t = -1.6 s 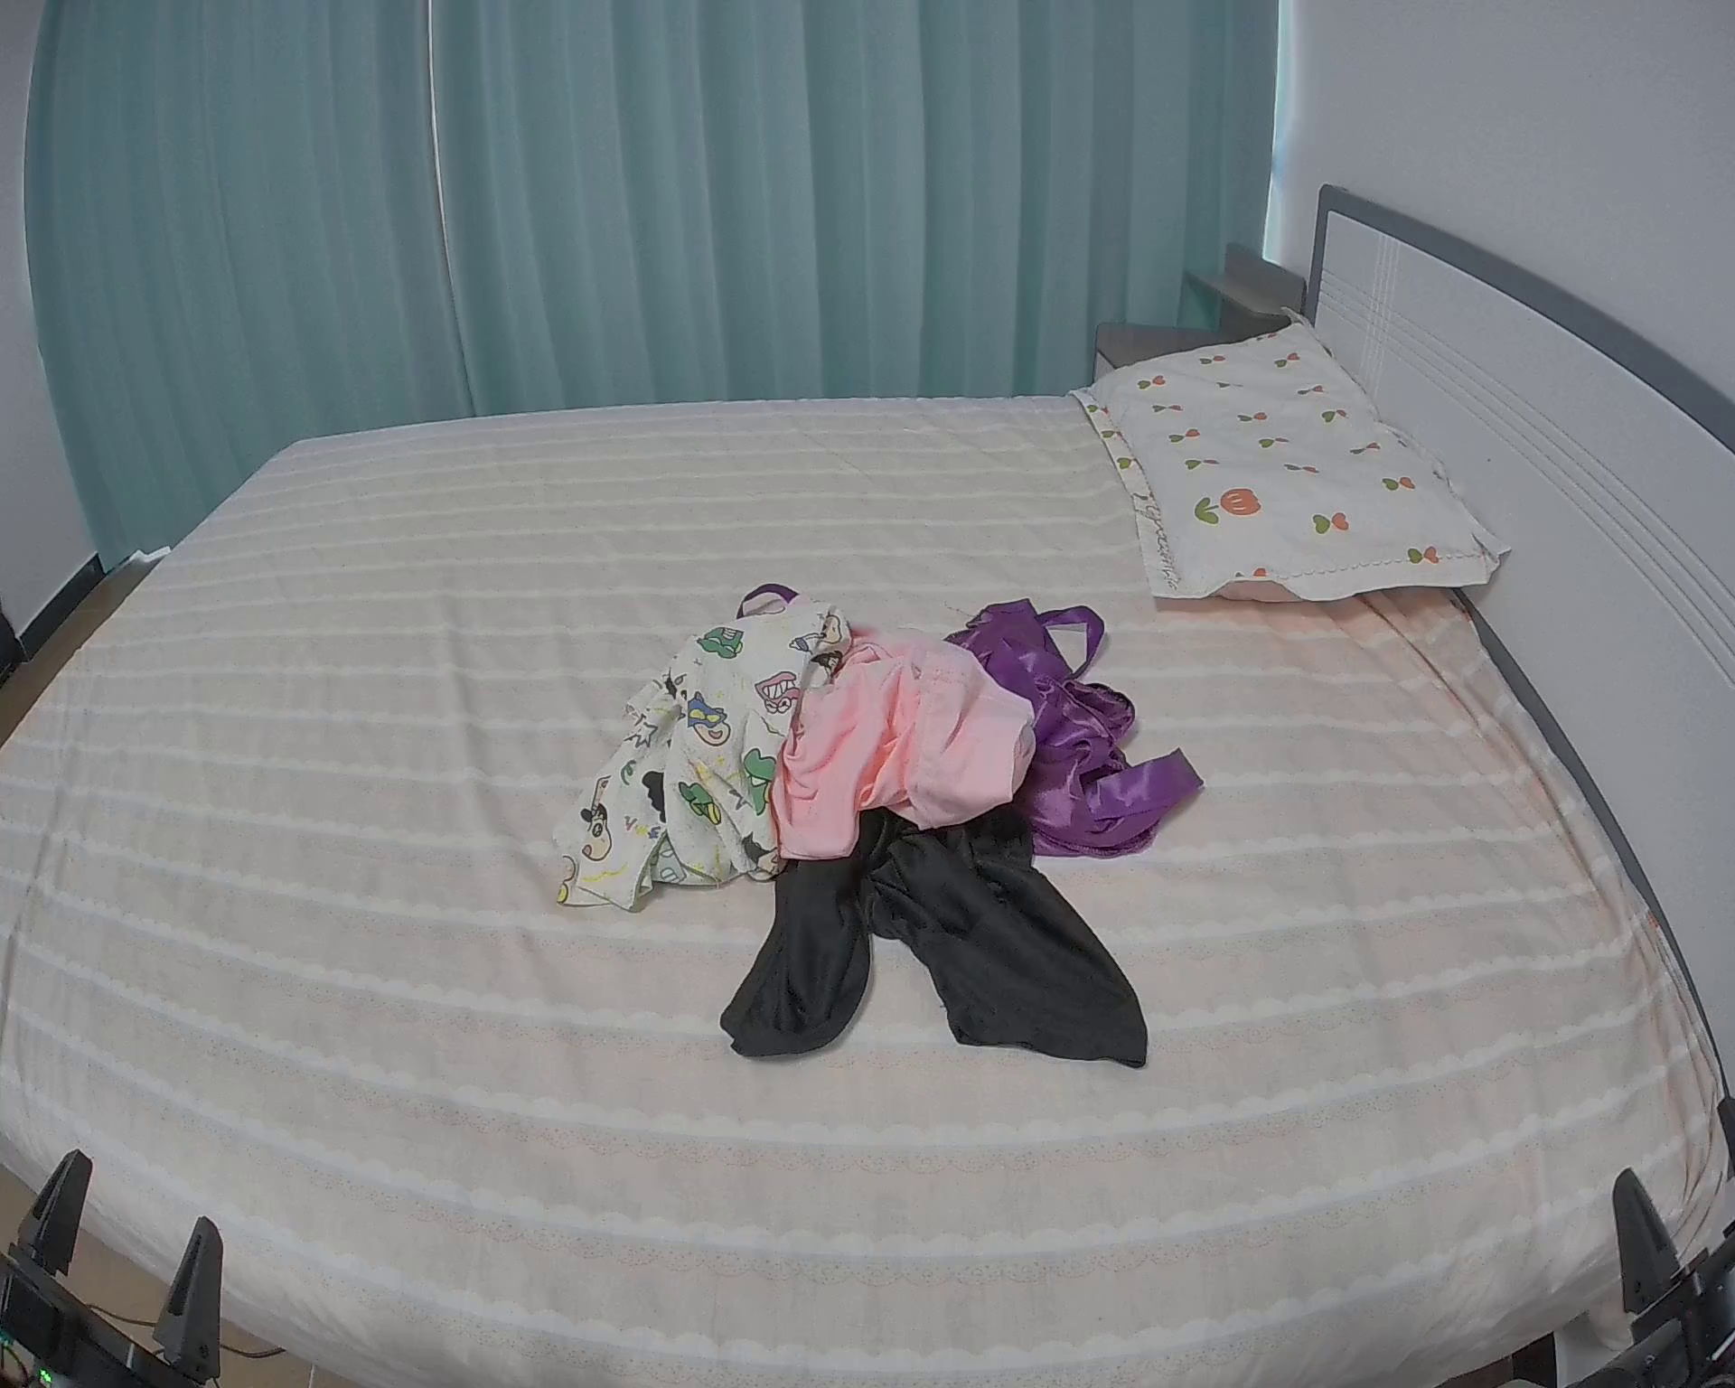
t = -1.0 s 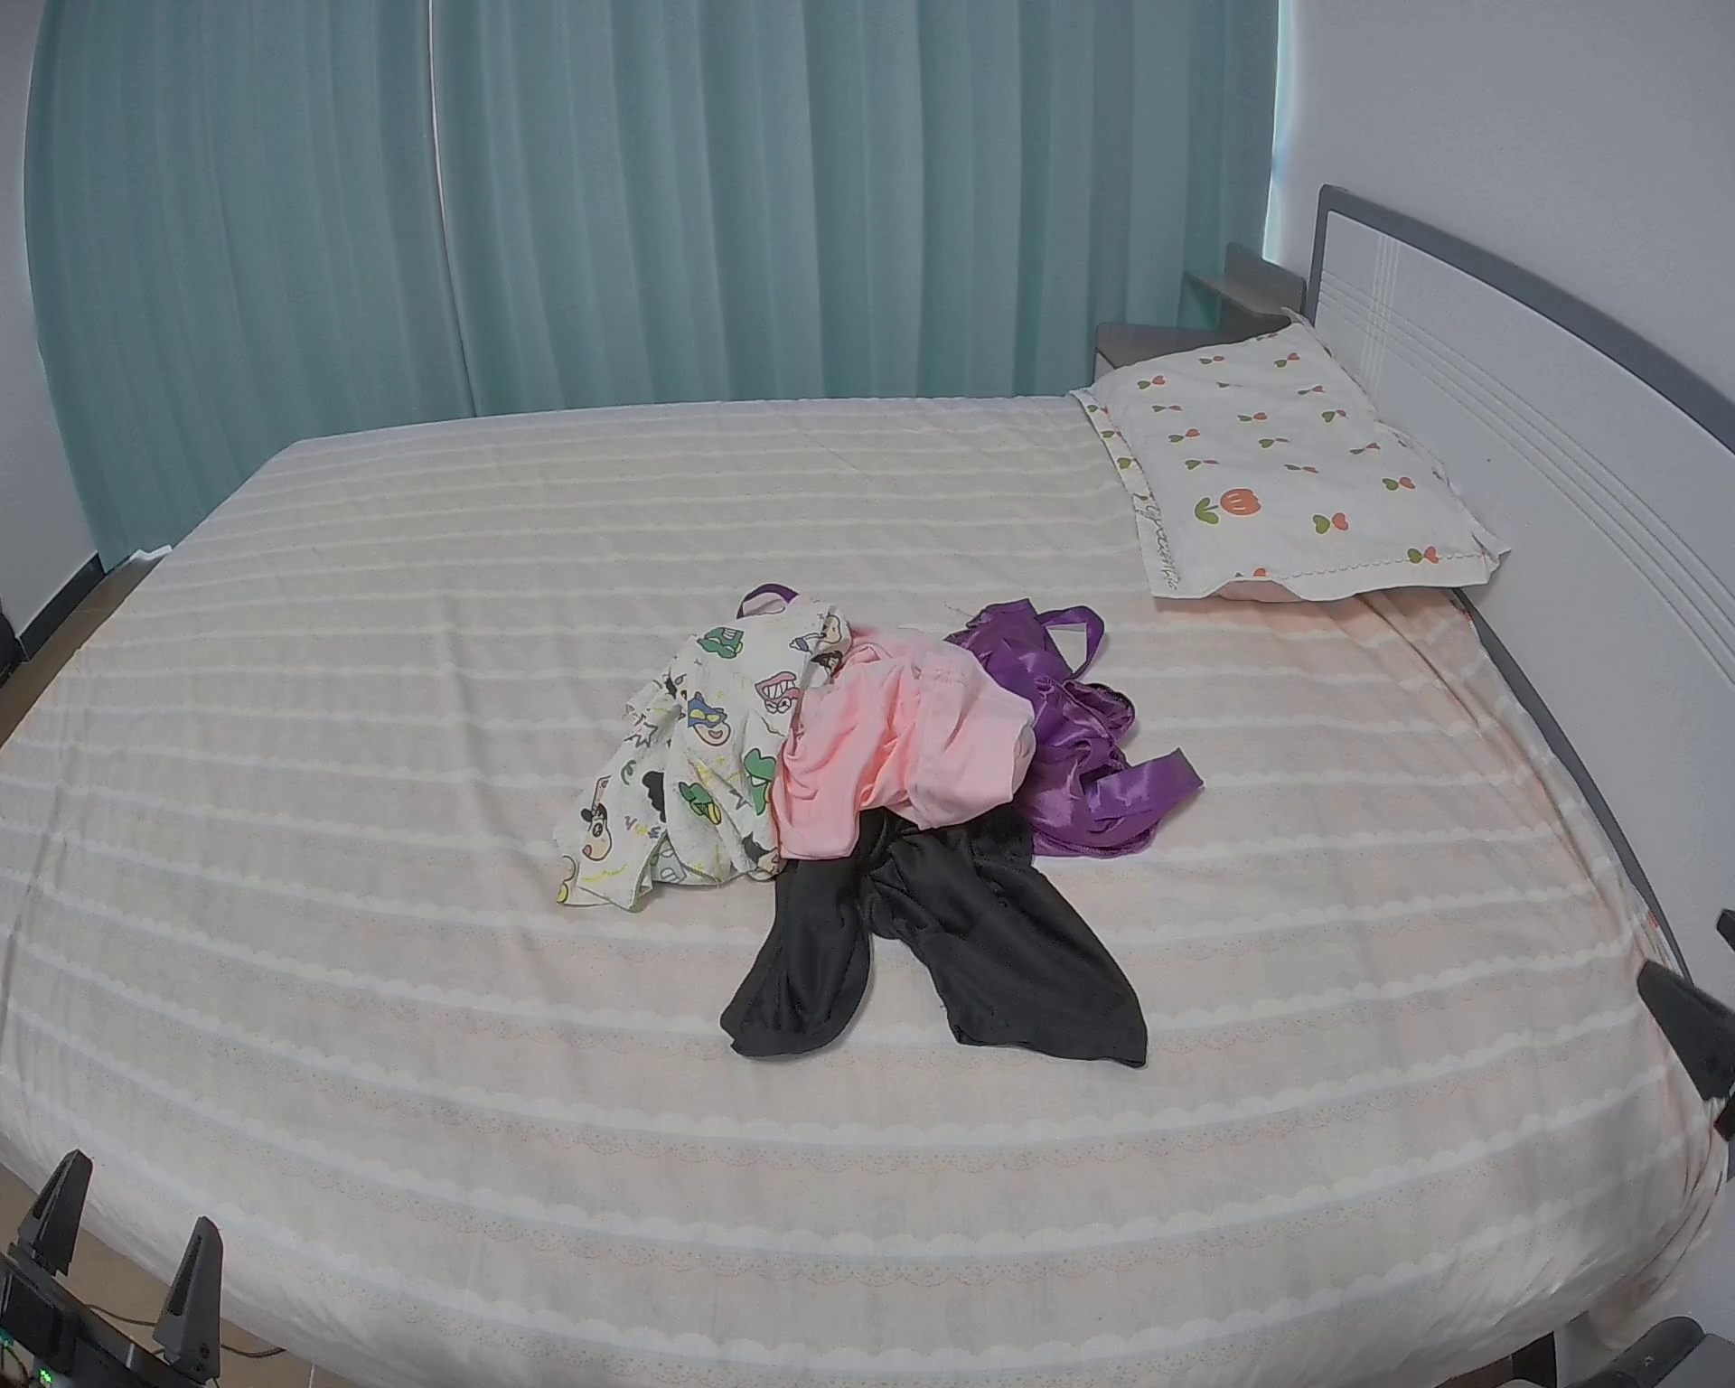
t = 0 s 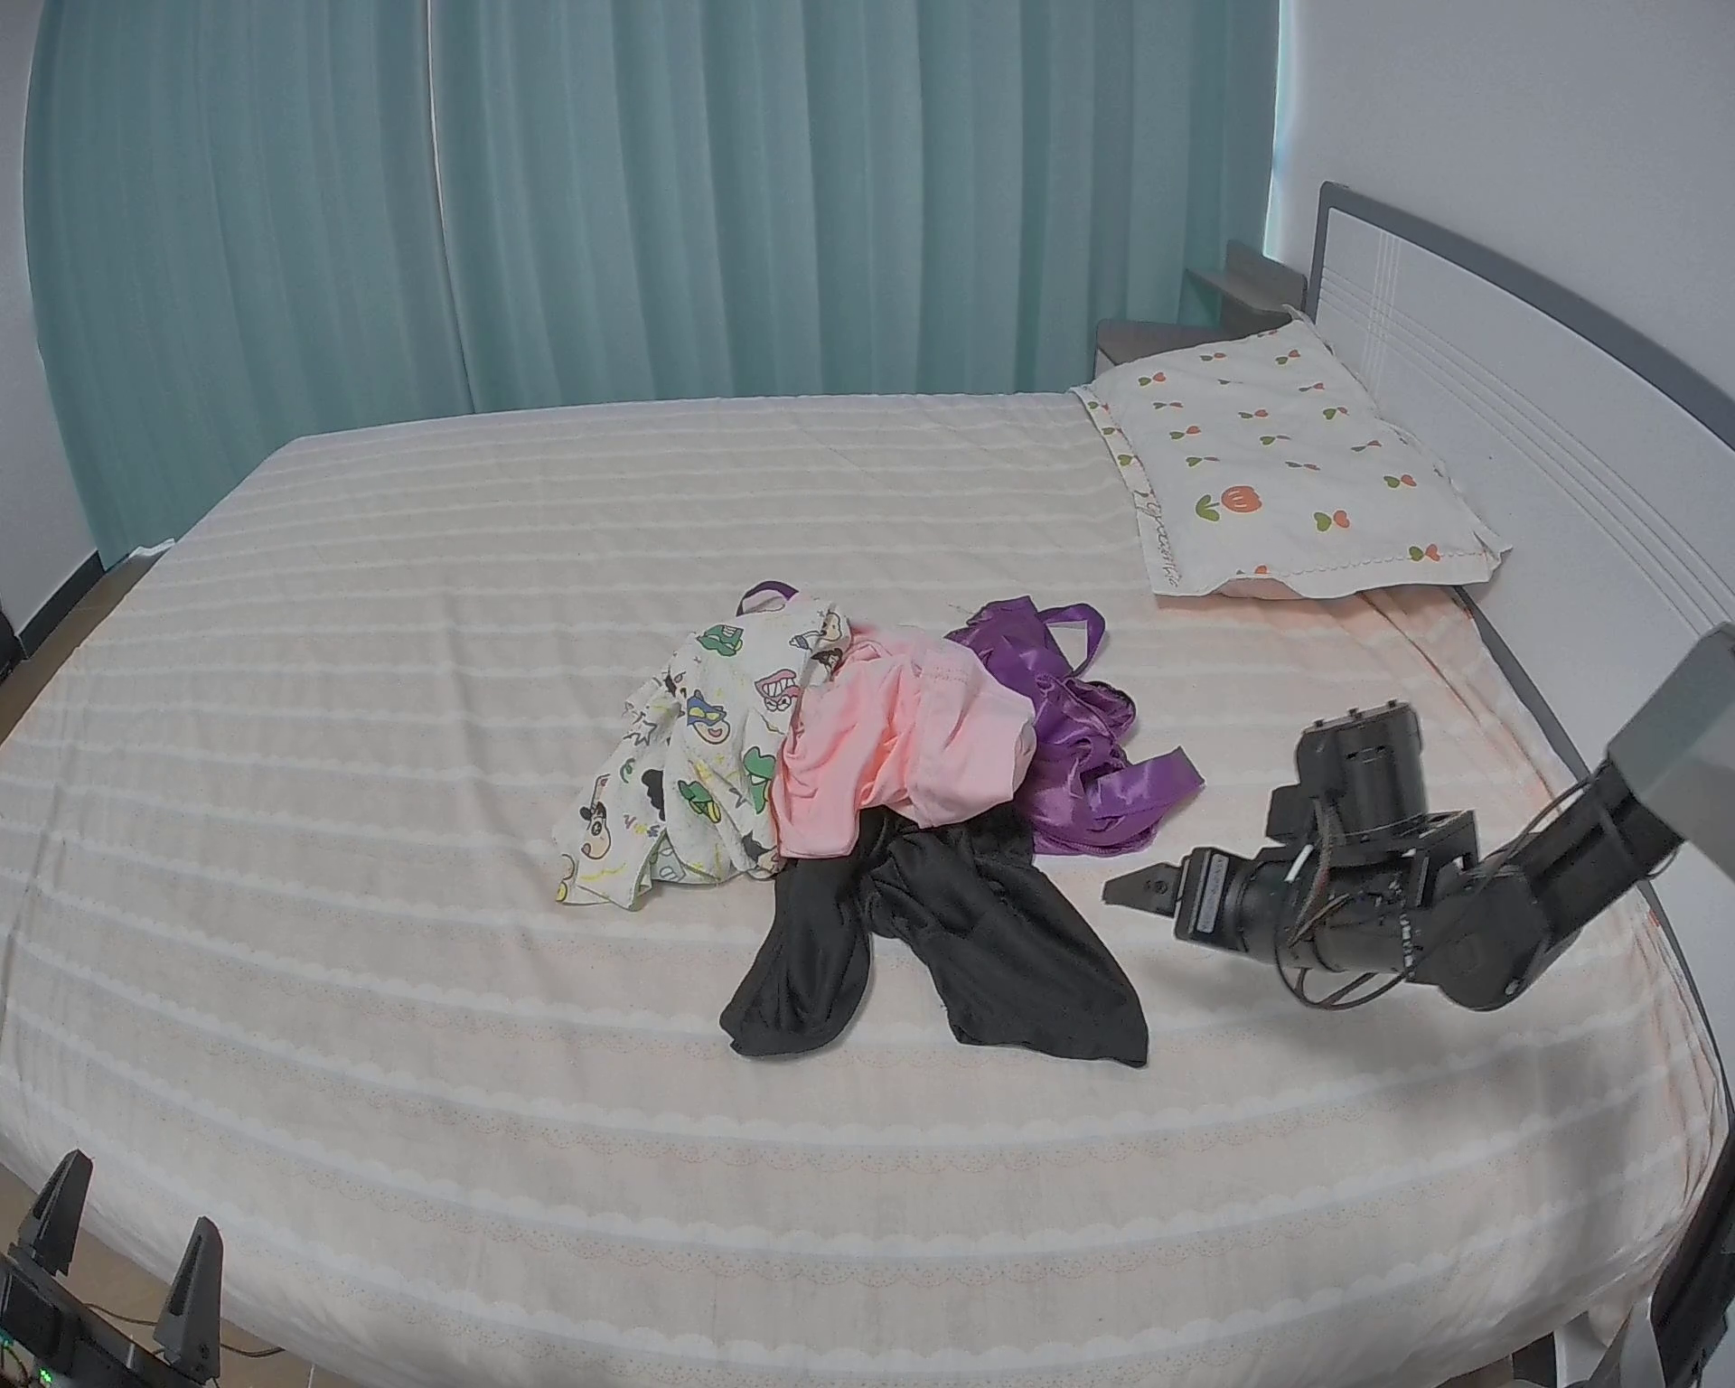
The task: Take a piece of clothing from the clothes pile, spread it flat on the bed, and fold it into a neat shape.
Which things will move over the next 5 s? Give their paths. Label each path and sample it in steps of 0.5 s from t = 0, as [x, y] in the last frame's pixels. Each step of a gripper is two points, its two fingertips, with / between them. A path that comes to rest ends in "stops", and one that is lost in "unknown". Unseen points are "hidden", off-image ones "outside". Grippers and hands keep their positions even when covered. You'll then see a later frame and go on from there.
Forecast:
black T-shirt: [930, 916] [926, 916] [923, 916] [919, 916] [919, 917] [919, 919] [919, 919] [919, 919] [919, 919] [917, 903] [919, 799]
robot's left gripper: [85, 1157]/[207, 1223] [85, 1157]/[207, 1223] [85, 1157]/[207, 1223] [85, 1156]/[208, 1224] [24, 1062]/[138, 1140] [204, 988]/[332, 1049] [464, 1012]/[602, 1017] [668, 1005]/[800, 982] [721, 1015]/[847, 994] [766, 993]/[774, 991] [697, 746]/[707, 741]
robot's right gripper: [1111, 885]/[1218, 917] [1052, 969]/[1157, 990] [965, 985]/[1062, 997] [1044, 1006]/[1050, 1008] [1051, 986]/[1056, 990] [1057, 992]/[1062, 996] [1061, 1001]/[1065, 1005] [1060, 1006]/[1064, 1010] [1054, 1010]/[1059, 1014] [1051, 988]/[1056, 992] [1097, 724]/[1100, 729]

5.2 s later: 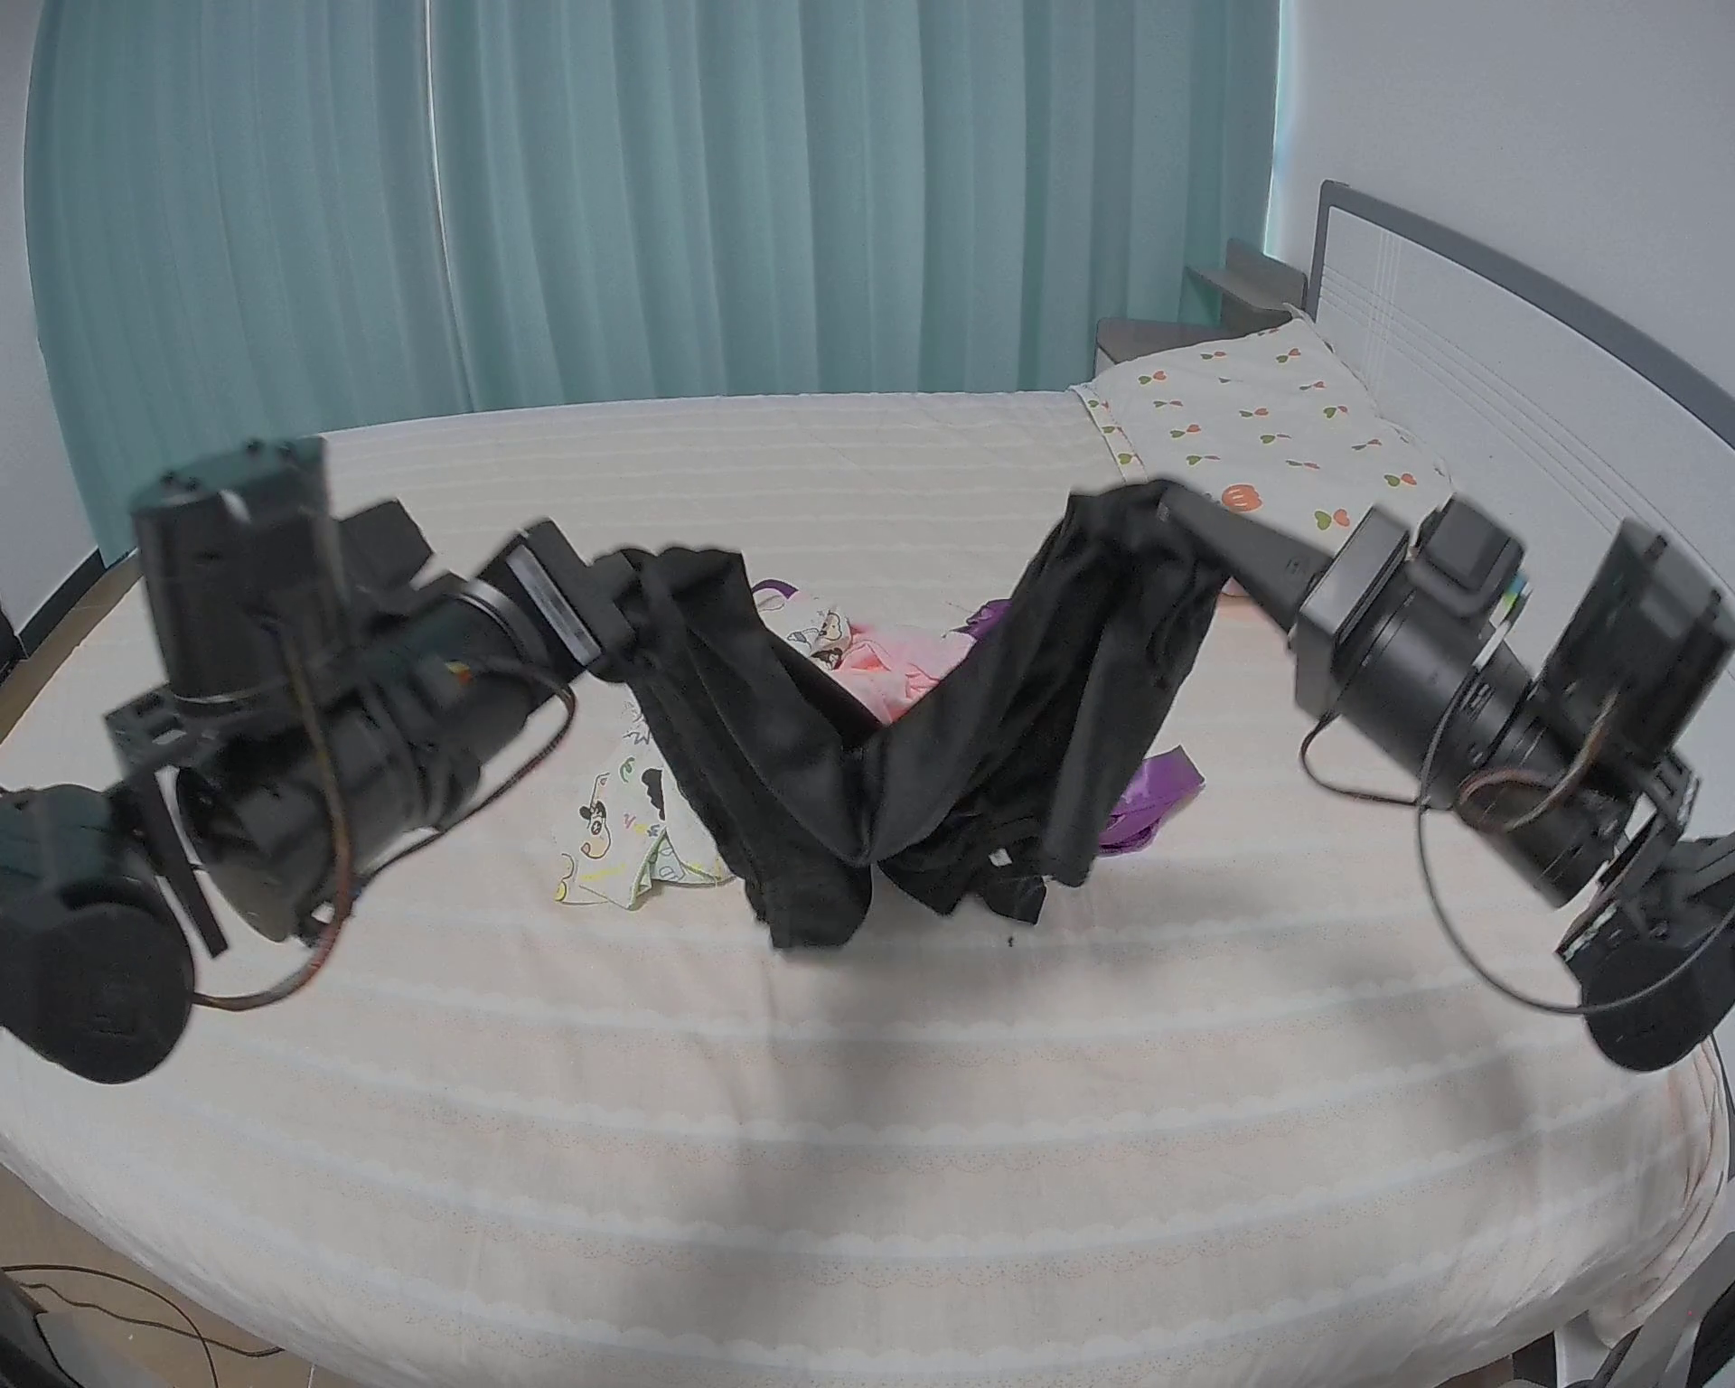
black T-shirt: [922, 737] [854, 867] [846, 970] [857, 943] [857, 930] [881, 933] [906, 938] [926, 944] [938, 951] [936, 972] [929, 969]
pink garment: [903, 740] [897, 765] [897, 778] [892, 748] [889, 735] [957, 729] [1067, 721] [1170, 713] [1261, 708] [1349, 705] [1380, 692]
robot's left gripper: [604, 563]/[613, 555] [513, 644]/[520, 635] [610, 865]/[618, 857] [615, 900]/[622, 893] [613, 901]/[620, 894] [590, 891]/[596, 884] [577, 883]/[583, 875] stops
robot's right gripper: [1195, 466]/[1196, 473] [1226, 526]/[1227, 533] [1121, 774]/[1123, 778] [1117, 799]/[1120, 803] [1112, 809]/[1115, 813] [1111, 807]/[1114, 811] [1106, 810]/[1109, 814] [1099, 815]/[1102, 819] stops

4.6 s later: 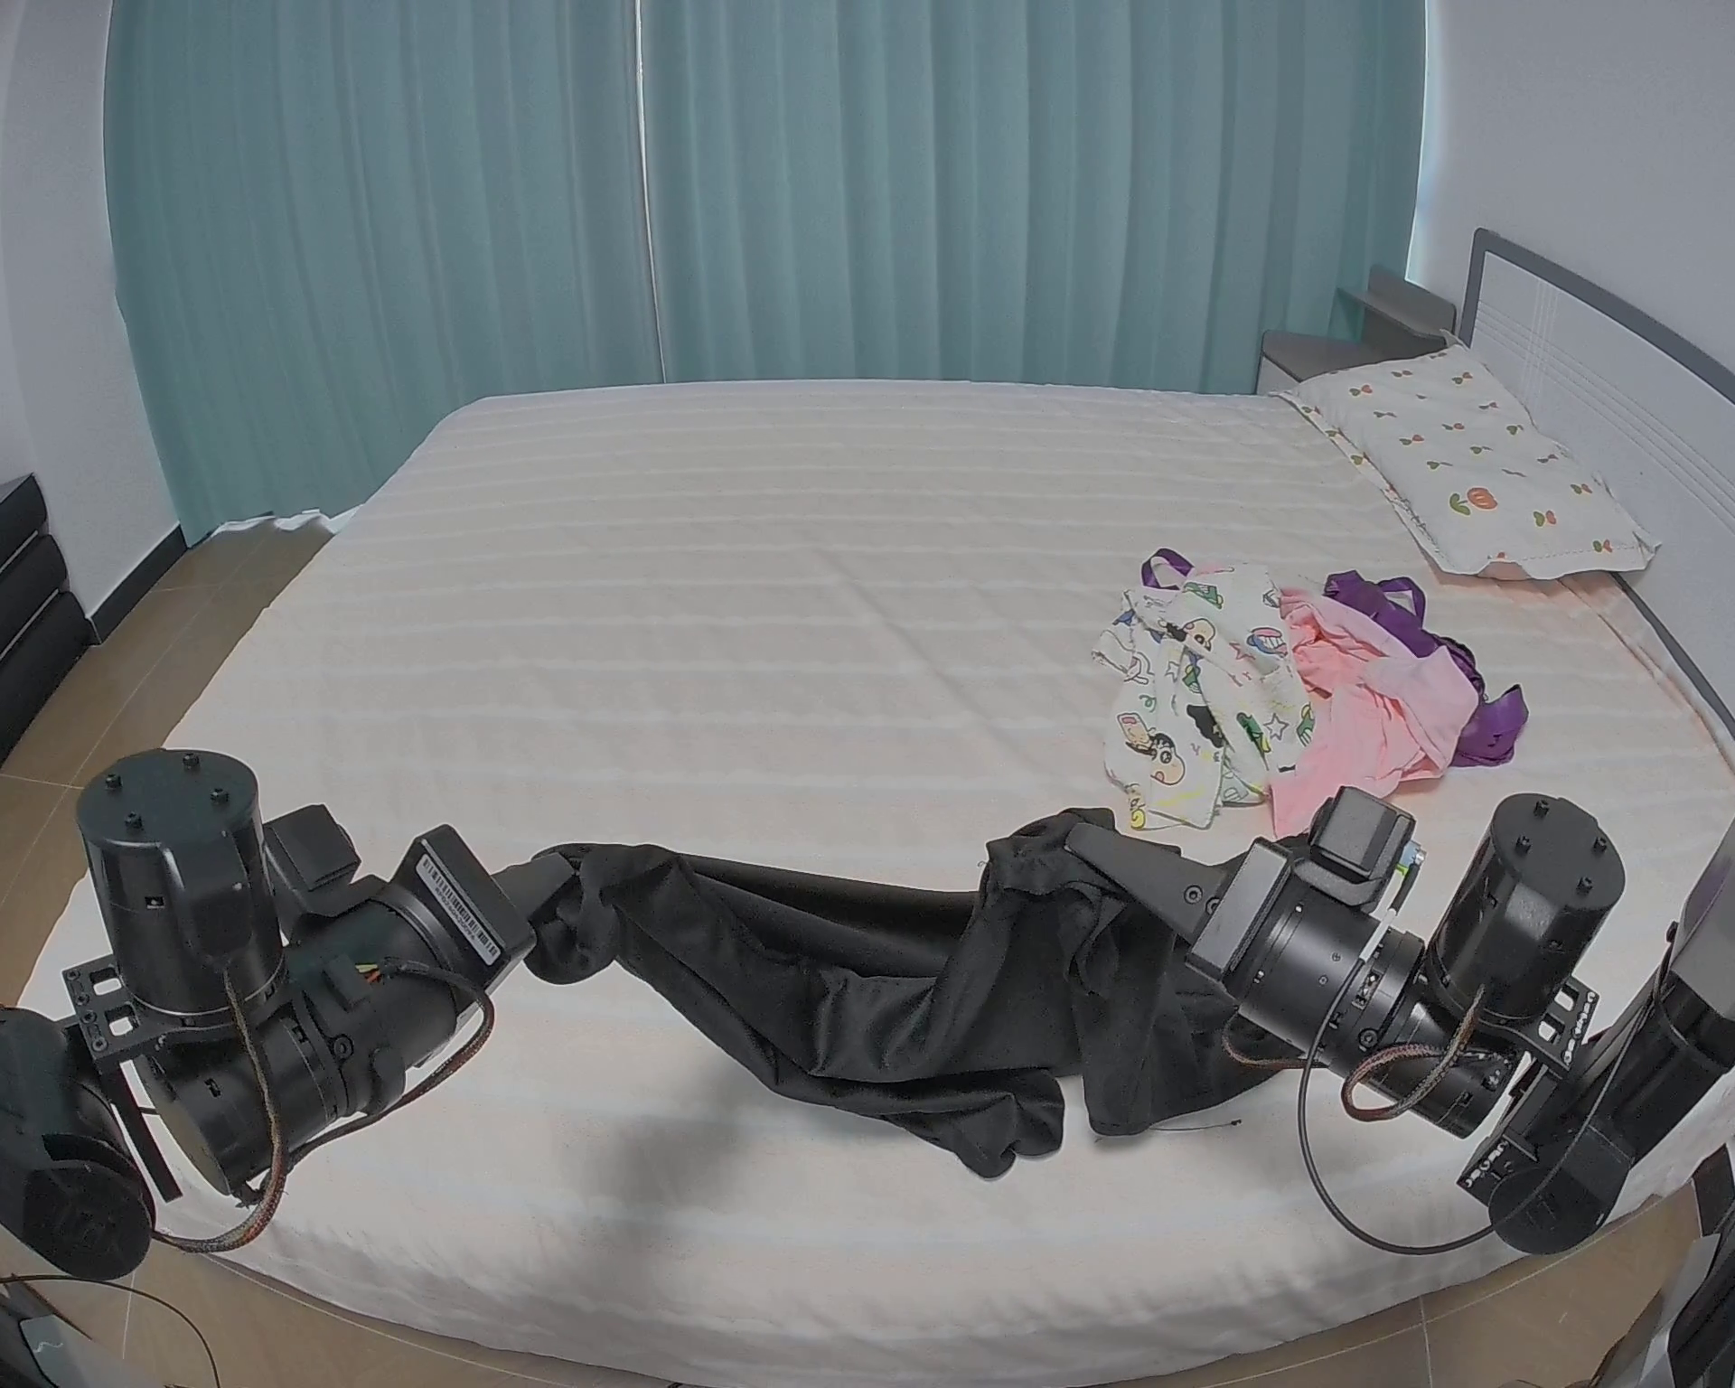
black T-shirt: [935, 976] [928, 968] [921, 959] [937, 944] [1011, 756] [1032, 682] [995, 803] [995, 897] [997, 973] stops
pink garment: [1366, 705] [1383, 688] [1400, 672] [1397, 645] hidden hidden [1404, 660] [1418, 689] stops
robot's left gripper: [560, 878]/[566, 871] [569, 883]/[575, 876] [575, 895]/[581, 887] [506, 824]/[511, 815] [363, 507]/[366, 492] [476, 525]/[481, 513] [593, 616]/[599, 607] [660, 684]/[666, 676] [627, 755]/[704, 654] [597, 788]/[671, 688] [562, 878]/[640, 772]
robot's right gripper: [1086, 828]/[1089, 832] [1099, 822]/[1102, 826] [1175, 836]/[1177, 839] [1384, 752]/[1379, 754] [1609, 7]/[1605, 17] [1389, 99]/[1391, 107] [1290, 330]/[1293, 336] [1255, 503]/[1258, 509] [1208, 576]/[1273, 649] [1210, 641]/[1284, 712] [1241, 759]/[1305, 847]

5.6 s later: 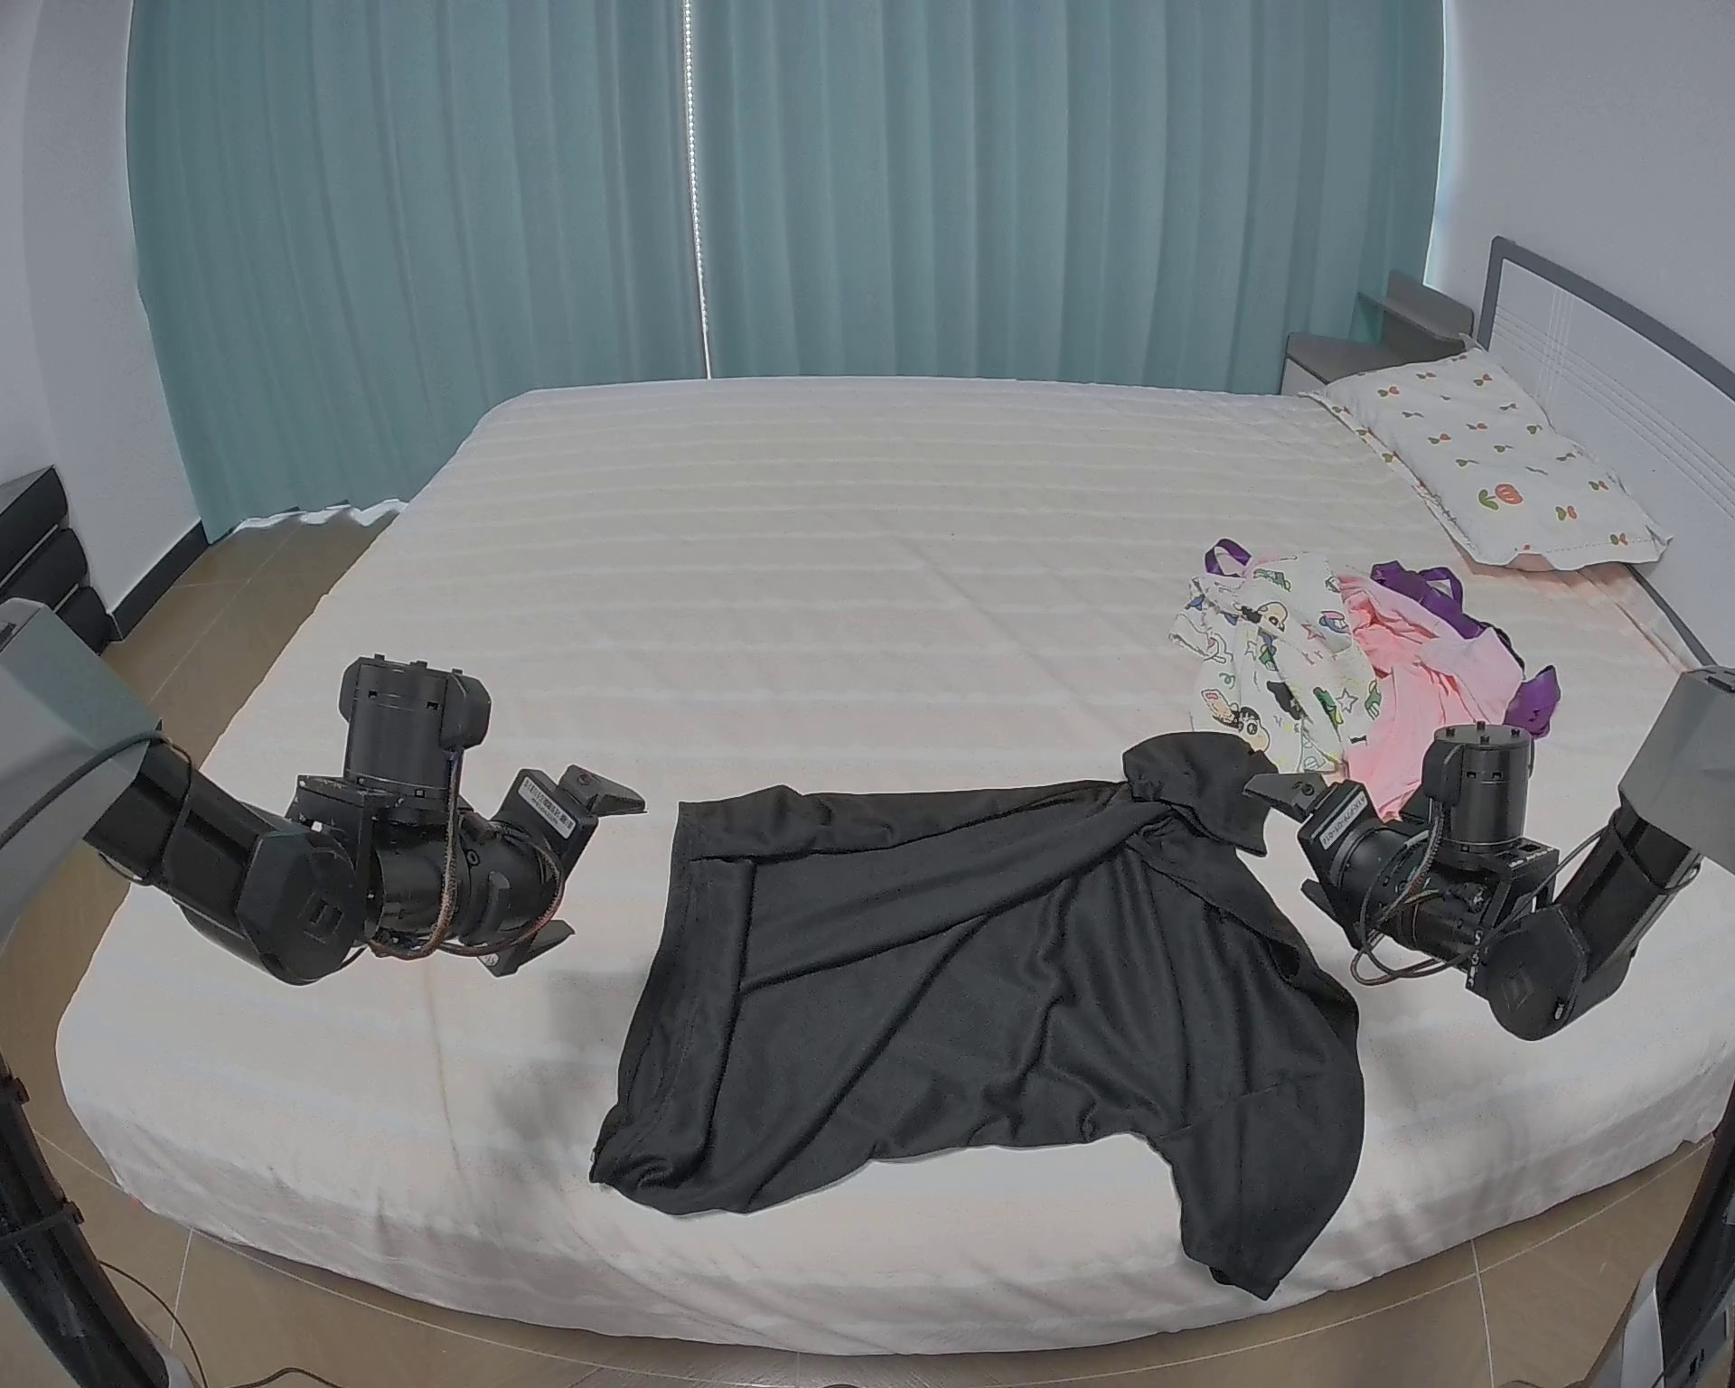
black T-shirt: [992, 984] [992, 984] [993, 983] [995, 981] [992, 1012] [990, 1043] [993, 1089] [995, 1109] [995, 1109] [995, 1109] [971, 1094]
pink garment: [1420, 691] [1420, 691] [1424, 692] [1429, 694] [1440, 712] [1451, 731] [1469, 749] stops
robot's left gripper: [571, 925]/[641, 807] [580, 946]/[651, 830] [590, 931]/[657, 815] [592, 932]/[659, 815] [591, 933]/[657, 815] [593, 931]/[659, 814] [593, 932]/[659, 816] [643, 925]/[717, 816] [665, 953]/[748, 858] [696, 918]/[711, 902] [619, 822]/[622, 816]
robot's right gripper: [1257, 781]/[1308, 878] [1246, 787]/[1298, 883] [1243, 787]/[1296, 883] [1241, 788]/[1295, 884] [1237, 790]/[1291, 886] [1233, 792]/[1288, 888] [1230, 794]/[1284, 889] [1223, 802]/[1279, 897] stops

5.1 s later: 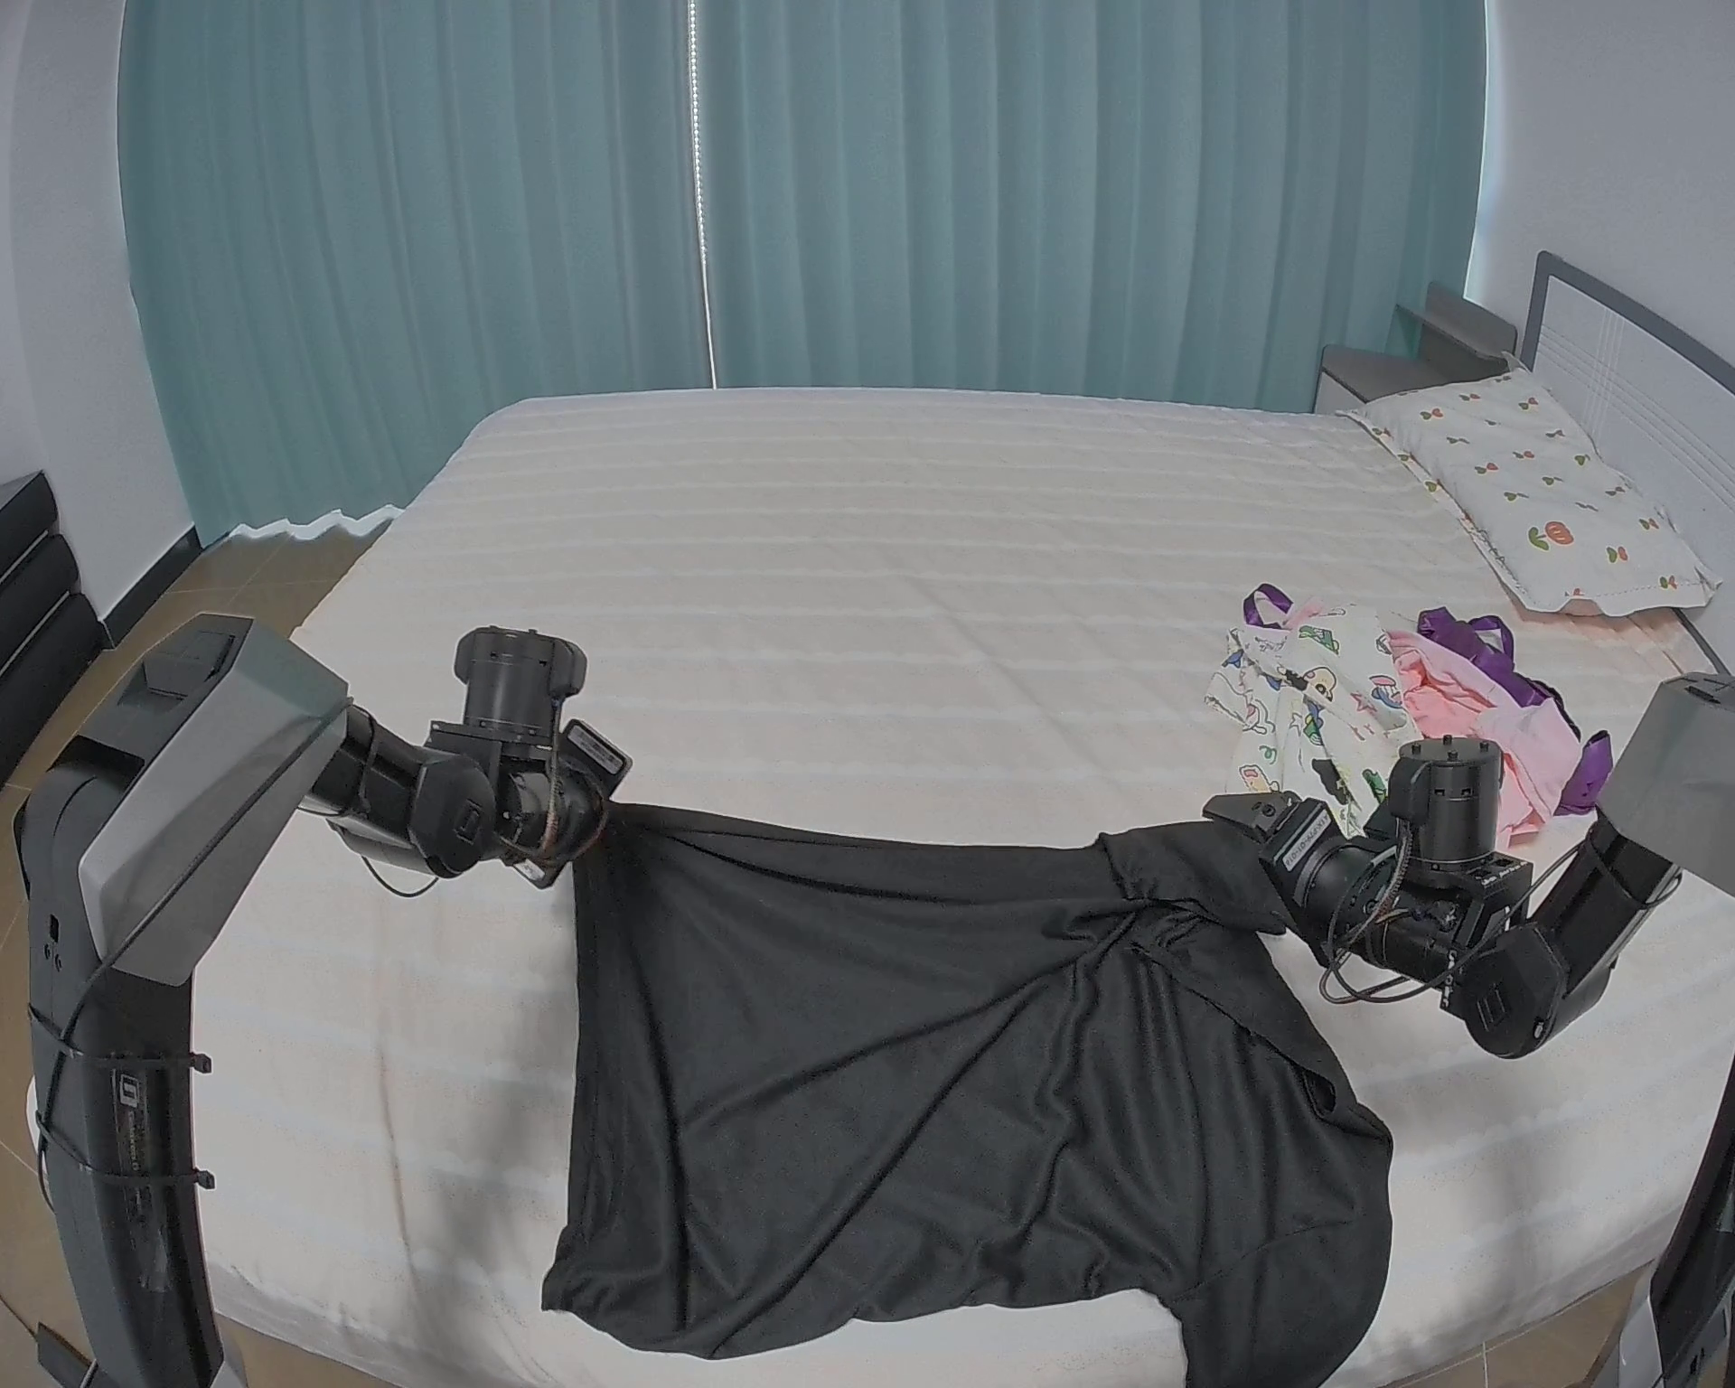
black T-shirt: [965, 1090] [946, 1082] [942, 1077] [941, 1070] [941, 1064] [942, 1058] [943, 1053] [946, 1039] [949, 1024] stops
robot's left gripper: [594, 804]/[598, 799] [562, 794]/[566, 788] [545, 791]/[549, 785] [540, 789]/[543, 783] [524, 774]/[527, 769] [498, 839]/[555, 746] [470, 884]/[529, 785] [461, 1041]/[529, 936] [493, 1150]/[582, 1061] [528, 1175]/[574, 1139] [491, 1208]/[498, 1204]
robot's right gripper: [1214, 800]/[1271, 894] [1180, 801]/[1245, 888] [1154, 803]/[1220, 886] [1189, 768]/[1192, 773] [1208, 723]/[1212, 728] [1186, 694]/[1245, 768] [1206, 755]/[1271, 833] [1242, 910]/[1316, 988] [1272, 966]/[1346, 1041] [1276, 1013]/[1360, 1069] [1293, 1061]/[1382, 1103]

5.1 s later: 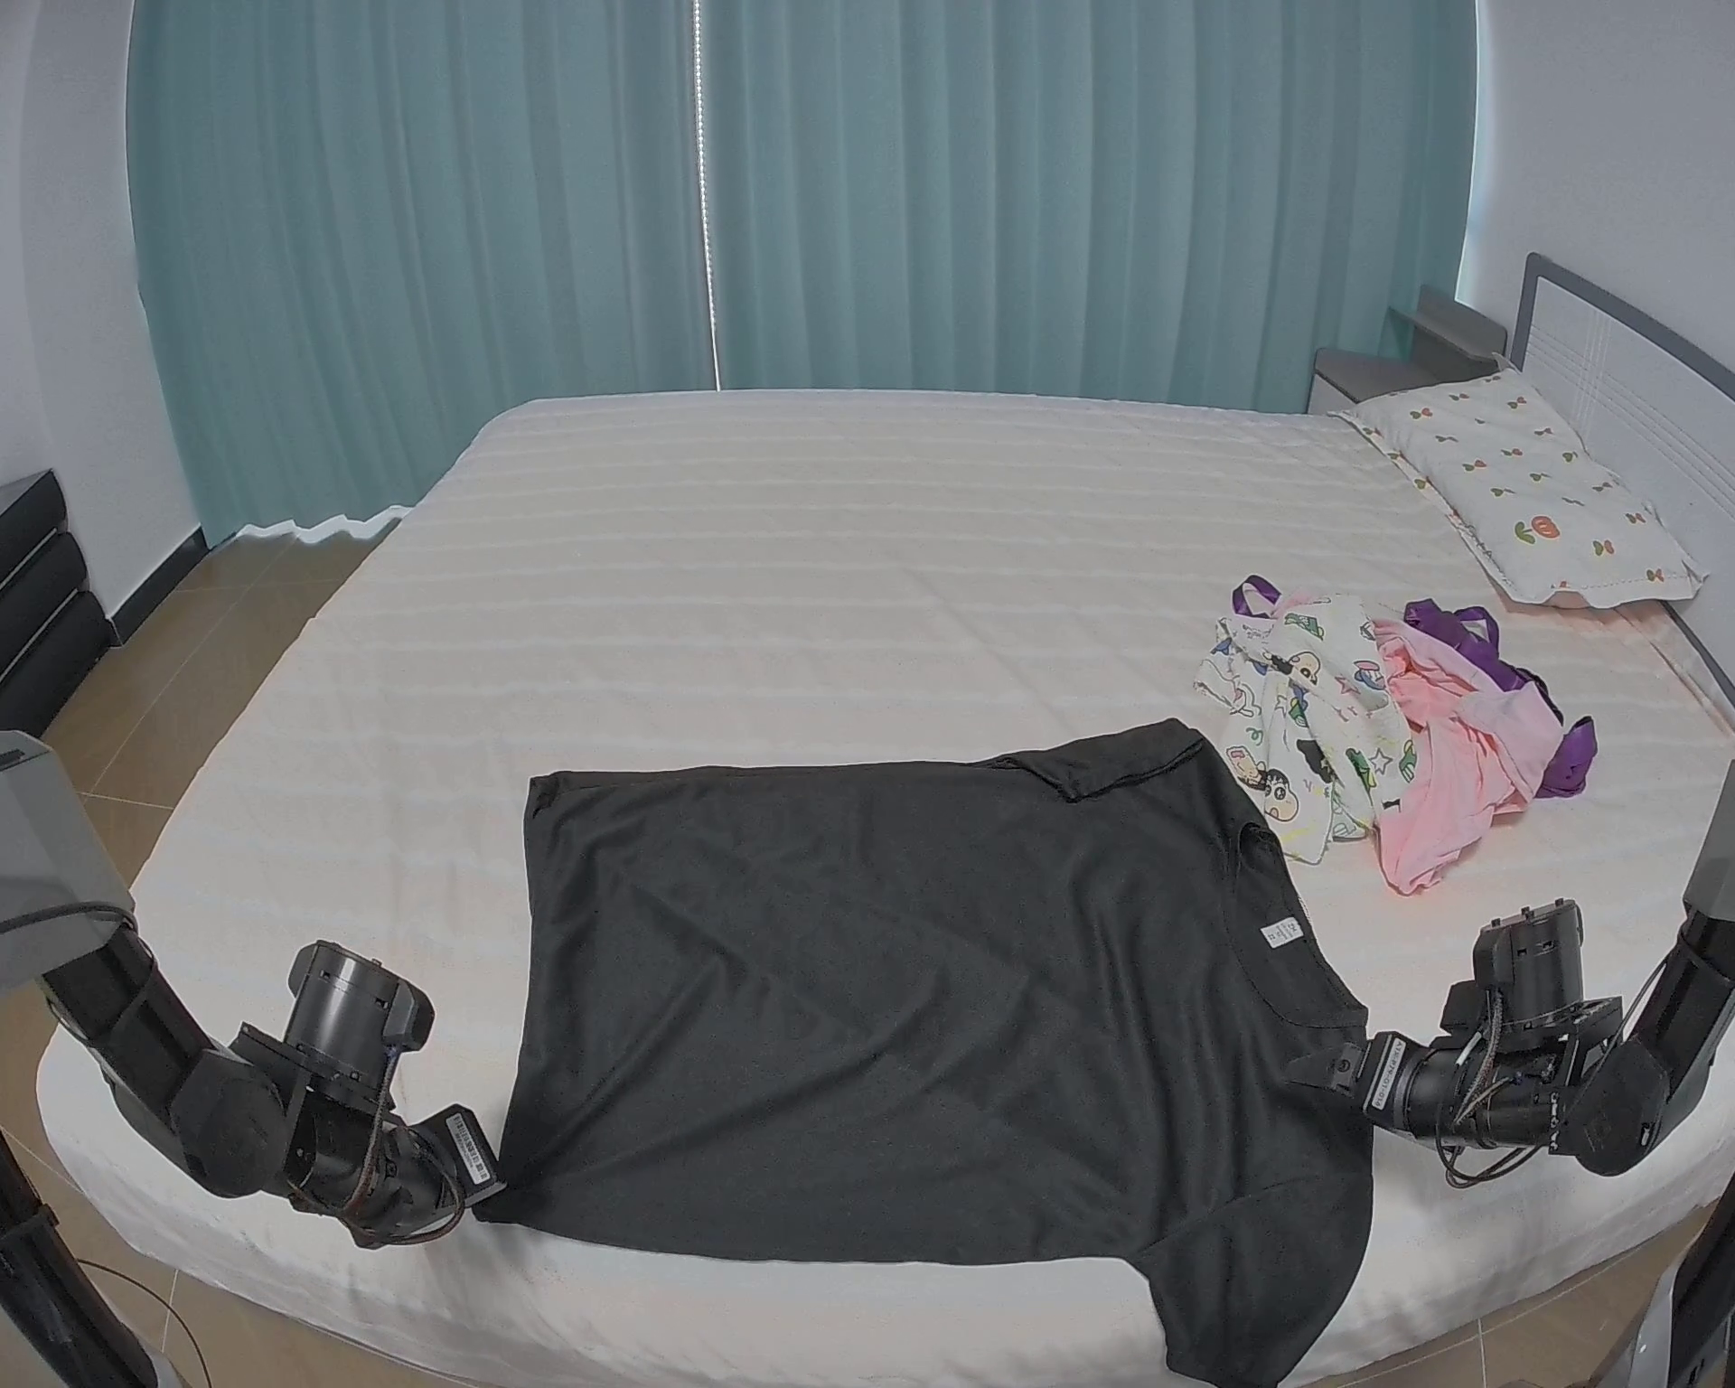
black T-shirt: [949, 1022] [949, 1033] [949, 1033] [949, 1033] [948, 1033] [946, 1029] [944, 1019] [943, 1017] [943, 1028] [942, 1047] [941, 1066]
robot's left gripper: [480, 1197]/[487, 1194] [465, 1182]/[471, 1178] [465, 1177]/[472, 1174] [469, 1176]/[475, 1172] [471, 1177]/[478, 1173] [472, 1177]/[478, 1174] [481, 1182]/[488, 1178] [482, 1181]/[488, 1178] [484, 1182]/[491, 1179] [483, 1183]/[489, 1180] [460, 1249]/[467, 1247]
robot's right gripper: [1293, 1066]/[1381, 1108] [1285, 1092]/[1372, 1131] [1336, 1053]/[1340, 1055] [1334, 1062]/[1381, 1080] [1311, 1091]/[1396, 1115] [1347, 1043]/[1351, 1046] [1344, 974]/[1380, 1001] [1320, 1031]/[1390, 1071] [1291, 1193]/[1378, 1204] [1312, 1272]/[1331, 1270] [1374, 1326]/[1379, 1324]

